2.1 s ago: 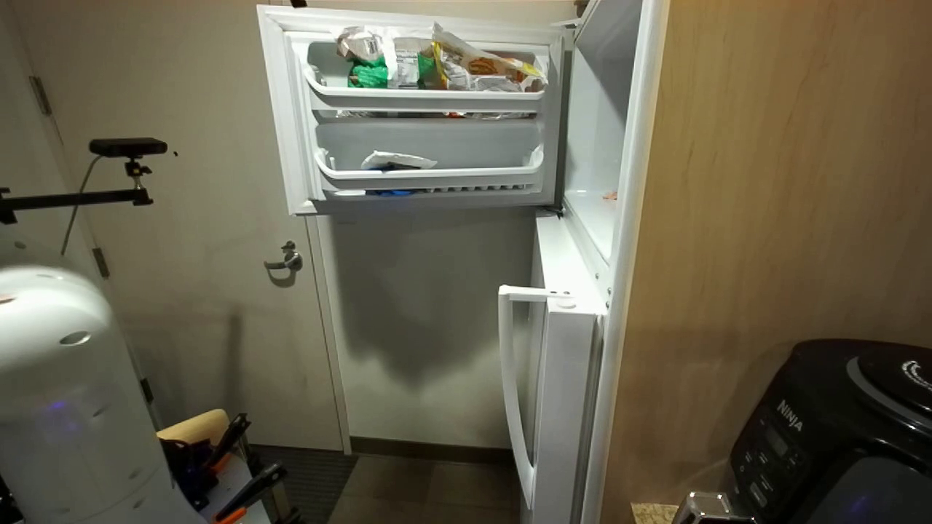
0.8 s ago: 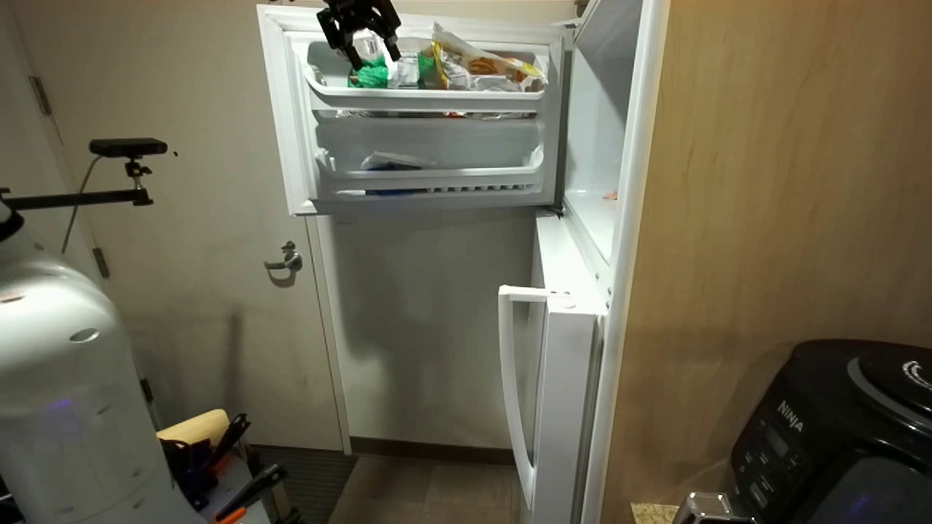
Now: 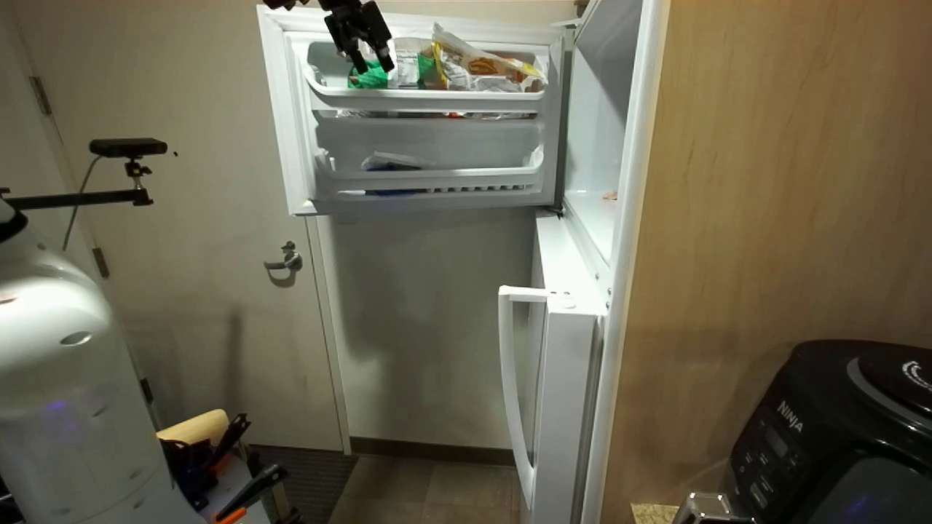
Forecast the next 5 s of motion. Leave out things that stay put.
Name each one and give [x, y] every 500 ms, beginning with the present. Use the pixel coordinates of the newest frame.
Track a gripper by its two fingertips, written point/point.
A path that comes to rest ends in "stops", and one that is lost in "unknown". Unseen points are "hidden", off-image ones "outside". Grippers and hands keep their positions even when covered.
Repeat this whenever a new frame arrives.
gripper: [389, 70]/[366, 72] [381, 73]/[360, 74] [377, 74]/[358, 74] [375, 73]/[356, 73] [374, 76]/[356, 75] [376, 82]/[358, 80] [377, 83]/[361, 81] [377, 88]/[361, 84] [377, 90]/[362, 87] [383, 97]/[368, 93] [383, 99]/[369, 95]

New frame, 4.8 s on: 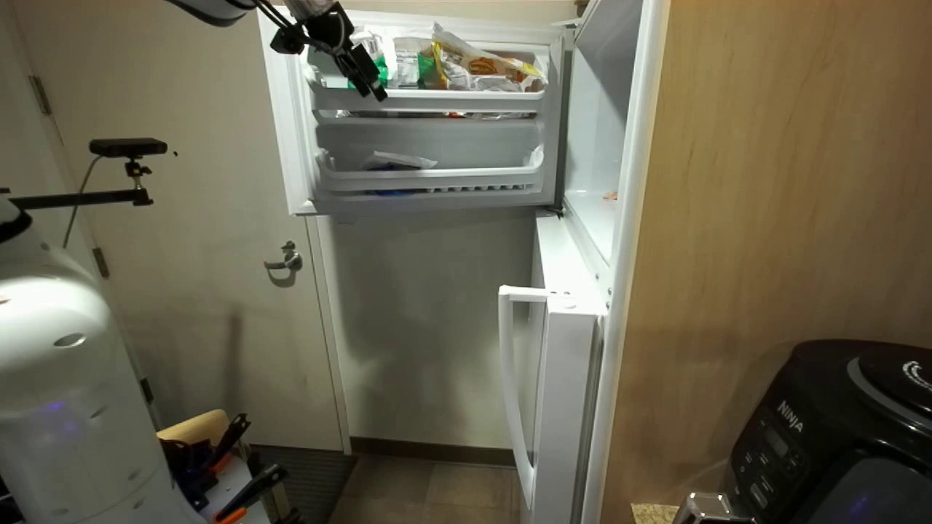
gripper: [383, 99]/[369, 95] [383, 99]/[369, 95] [383, 99]/[369, 95] [380, 92]/[366, 88] [363, 61]/[347, 58] [329, 56]/[313, 49] [316, 52]/[300, 45] [321, 59]/[307, 50] [326, 67]/[316, 59] [341, 78]/[333, 70] [340, 81]/[332, 72]

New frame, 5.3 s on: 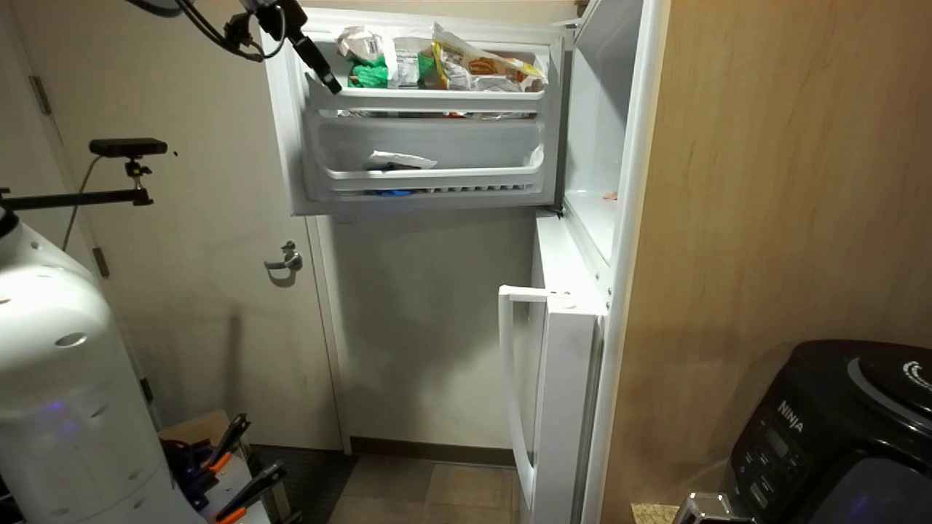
gripper: [338, 91]/[330, 82] [342, 98]/[333, 89] [349, 101]/[341, 91] [363, 99]/[356, 89] [366, 83]/[356, 75] [362, 63]/[347, 54] [328, 67]/[310, 55] [315, 75]/[296, 64] [315, 75]/[296, 64] [316, 71]/[297, 60] [325, 46]/[307, 34]

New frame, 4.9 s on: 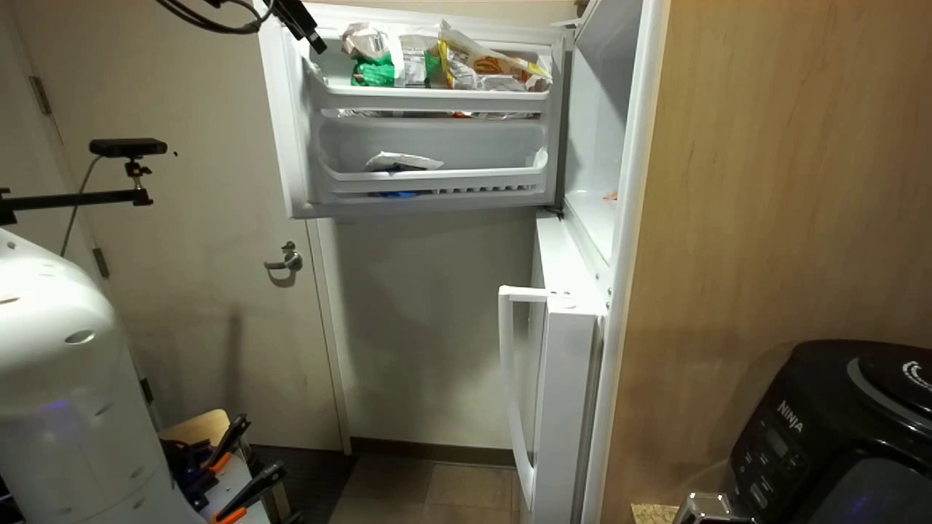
gripper: [322, 51]/[304, 39] [336, 51]/[321, 41] [348, 61]/[337, 51] [351, 63]/[341, 53] [346, 65]/[335, 54] [346, 65]/[335, 54] [343, 69]/[332, 57] [351, 77]/[339, 65] [356, 87]/[344, 75] [355, 98]/[343, 85] [356, 98]/[345, 86]

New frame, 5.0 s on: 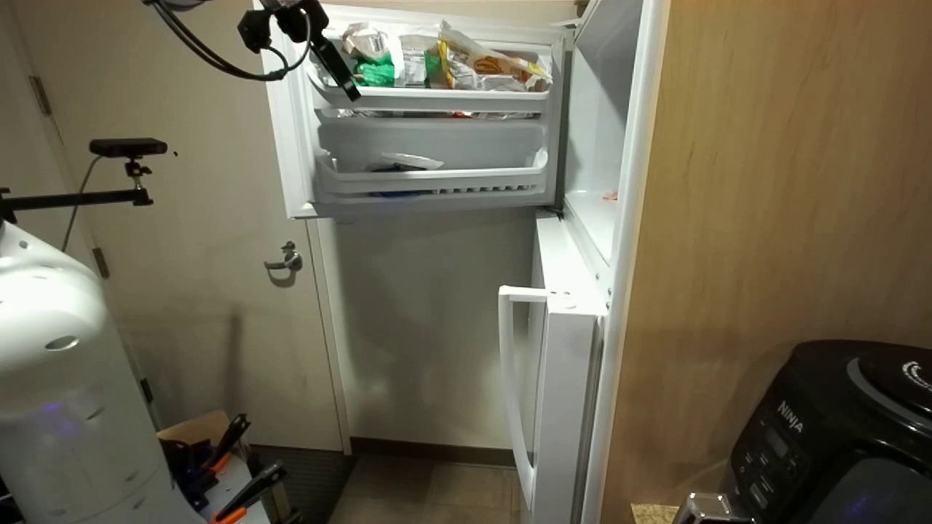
green and white food bag: [373, 65] [373, 65] [373, 65] [373, 65] [373, 65] [373, 65] [374, 65] [376, 65] [379, 64] [392, 61] [414, 56]
gripper: [356, 98]/[345, 86] [358, 107]/[347, 94] [358, 104]/[347, 92] [356, 76]/[344, 63] [350, 83]/[338, 70] [354, 90]/[342, 75] [356, 94]/[345, 81] [356, 105]/[346, 92] [366, 110]/[357, 99] [389, 111]/[381, 100] [417, 105]/[408, 95]

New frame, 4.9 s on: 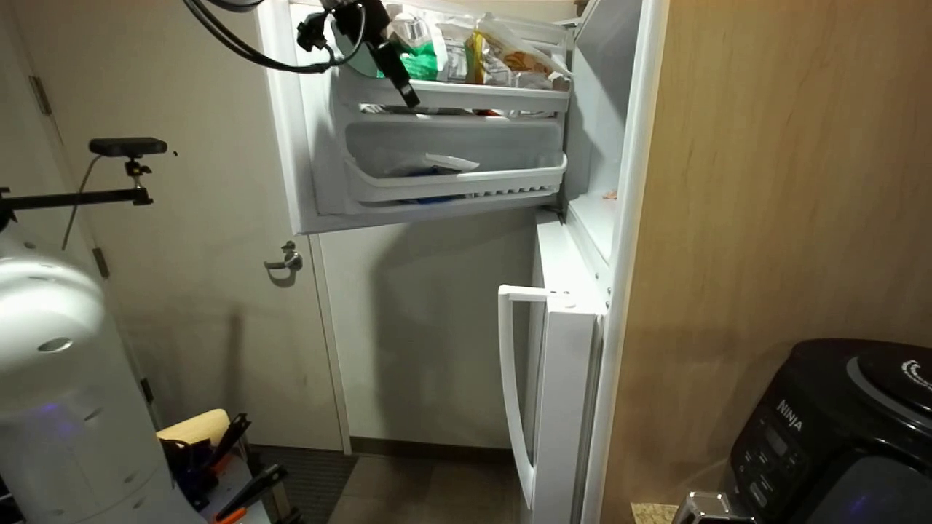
green and white food bag: [412, 57] [426, 54] [427, 54] [427, 54] [425, 54] [423, 53] [427, 52] [432, 50] [443, 48] [450, 47] [451, 47]
gripper: [415, 106]/[405, 95] [417, 103]/[407, 93] [417, 103]/[406, 93] [426, 90]/[416, 80] [414, 74]/[403, 65] [403, 57]/[392, 50] [406, 41]/[396, 37] [423, 28]/[415, 28] [427, 16]/[419, 13] [434, 8]/[428, 7] outside

